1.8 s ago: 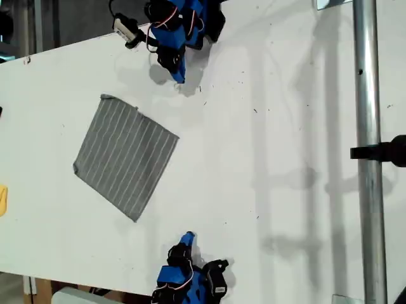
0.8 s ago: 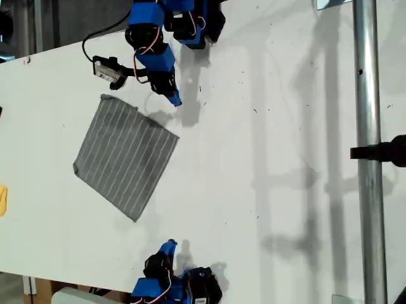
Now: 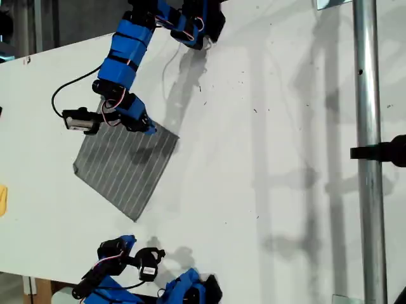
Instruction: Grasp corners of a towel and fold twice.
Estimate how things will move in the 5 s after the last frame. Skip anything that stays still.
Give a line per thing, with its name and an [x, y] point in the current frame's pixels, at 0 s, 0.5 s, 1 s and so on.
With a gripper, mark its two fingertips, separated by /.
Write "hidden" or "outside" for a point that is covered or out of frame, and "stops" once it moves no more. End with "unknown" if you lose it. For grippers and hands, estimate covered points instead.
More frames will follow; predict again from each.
gray striped towel: [125, 156] [125, 156] [125, 156] [124, 155] [129, 153] [135, 152] [138, 152] [138, 152] [146, 154] [161, 157] [159, 158]
robot's left gripper: [131, 236]/[131, 236] [127, 237]/[127, 237] [128, 237]/[128, 237] [128, 237]/[128, 237] [136, 235]/[136, 233] [137, 232]/[136, 220] [135, 218]/[135, 205] [152, 212]/[153, 200] [158, 209]/[158, 209] [187, 212]/[187, 212] [207, 222]/[207, 221]
robot's right gripper: [151, 131]/[151, 131] [155, 133]/[151, 116] [166, 135]/[161, 119] [165, 137]/[165, 136] [179, 141]/[179, 140] [189, 137]/[189, 137] [190, 136]/[190, 136] [190, 136]/[190, 136] [190, 137]/[190, 137] [204, 131]/[204, 131] [218, 123]/[218, 123]

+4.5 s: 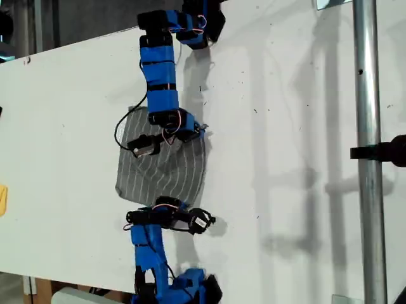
gray striped towel: [161, 156] [159, 158] [157, 159] [155, 161] [156, 159] [160, 160] [160, 161] [160, 161] [160, 162] [159, 165] [161, 158]
robot's left gripper: [184, 211]/[184, 211] [208, 222]/[208, 222] [165, 213]/[165, 213] [134, 208]/[134, 208] [145, 210]/[145, 207] [166, 209]/[167, 204] [158, 222]/[159, 205] [186, 236]/[185, 230] [202, 233]/[202, 232] stops
robot's right gripper: [202, 132]/[202, 131] [220, 123]/[220, 123] [178, 123]/[178, 123] [139, 118]/[139, 118] [160, 117]/[160, 117] [174, 114]/[173, 114] [162, 97]/[161, 77] [182, 65]/[186, 38] [184, 74]/[191, 47] [172, 96]/[178, 71] [165, 120]/[166, 114]

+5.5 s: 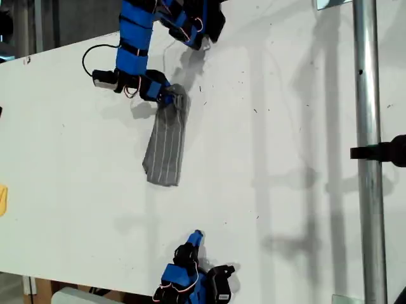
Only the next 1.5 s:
gray striped towel: [167, 137] [173, 133] [172, 149] [172, 153]
robot's right gripper: [171, 93]/[171, 92] [163, 114]/[164, 114] [140, 155]/[145, 149] [163, 95]/[163, 94]

